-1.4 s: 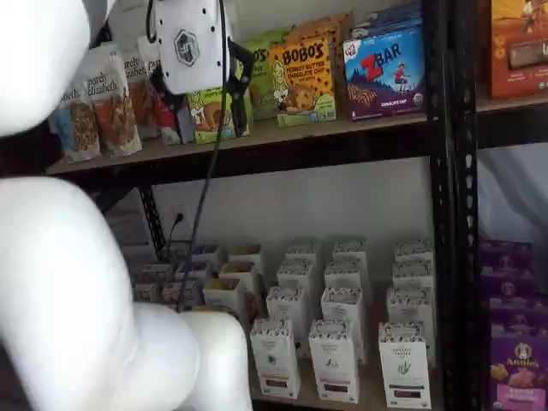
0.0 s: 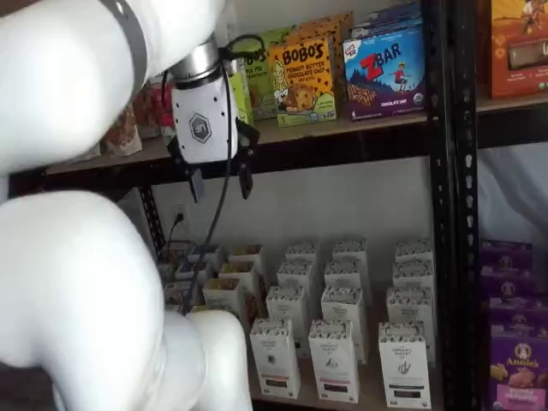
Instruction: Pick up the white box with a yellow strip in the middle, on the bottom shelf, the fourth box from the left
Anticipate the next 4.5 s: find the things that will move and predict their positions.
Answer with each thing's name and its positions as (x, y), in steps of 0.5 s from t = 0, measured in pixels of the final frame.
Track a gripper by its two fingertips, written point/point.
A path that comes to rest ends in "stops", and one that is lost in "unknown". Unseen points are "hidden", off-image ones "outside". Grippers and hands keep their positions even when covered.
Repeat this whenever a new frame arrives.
gripper: (201, 190)/(245, 187) (198, 210)/(239, 207) (199, 235)/(237, 231) (202, 255)/(239, 253) (210, 280)/(245, 279) (212, 294)/(246, 295) (220, 319)/(253, 321) (224, 333)/(256, 335) (227, 332)/(258, 335) (231, 324)/(260, 326)

